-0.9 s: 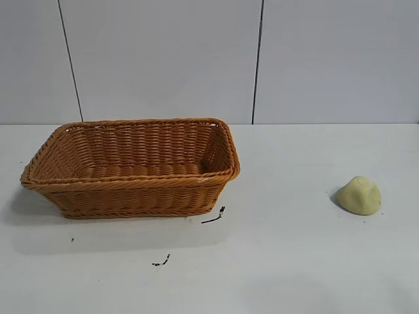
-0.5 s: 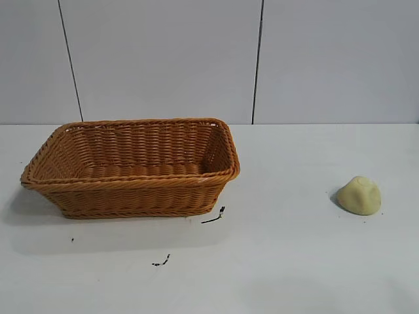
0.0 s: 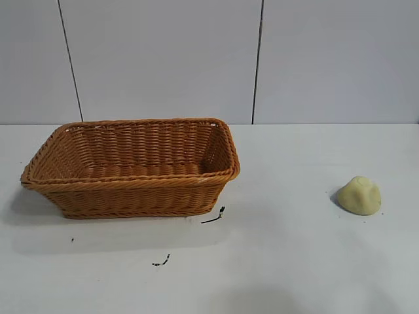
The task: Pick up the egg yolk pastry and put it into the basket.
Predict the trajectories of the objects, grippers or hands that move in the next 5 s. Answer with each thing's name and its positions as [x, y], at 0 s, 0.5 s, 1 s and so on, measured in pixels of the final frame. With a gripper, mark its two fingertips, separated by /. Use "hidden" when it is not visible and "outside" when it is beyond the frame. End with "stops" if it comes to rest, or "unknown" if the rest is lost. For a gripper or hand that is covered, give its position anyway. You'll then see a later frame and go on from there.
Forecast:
pale yellow egg yolk pastry: [359, 196] [359, 196] [359, 196] [359, 196] [361, 187] [363, 172] [363, 85] [267, 56] [156, 100] [142, 160] [140, 167]
black robot gripper: outside outside outside [328, 189]/[385, 182] [339, 192]/[380, 182] [354, 180]/[376, 168] [353, 92]/[379, 78] [258, 62]/[282, 47] [148, 108]/[169, 93] [140, 163]/[160, 150] [174, 118]/[209, 108]

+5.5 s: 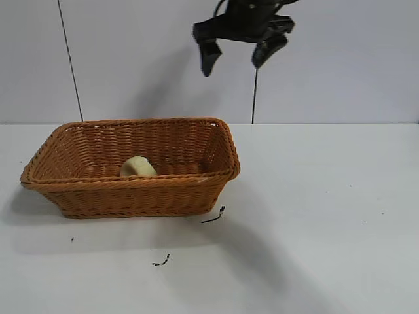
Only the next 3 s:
black robot gripper: [207, 76]/[257, 68] [300, 66]/[354, 63] [338, 39]/[397, 37] outside outside outside outside

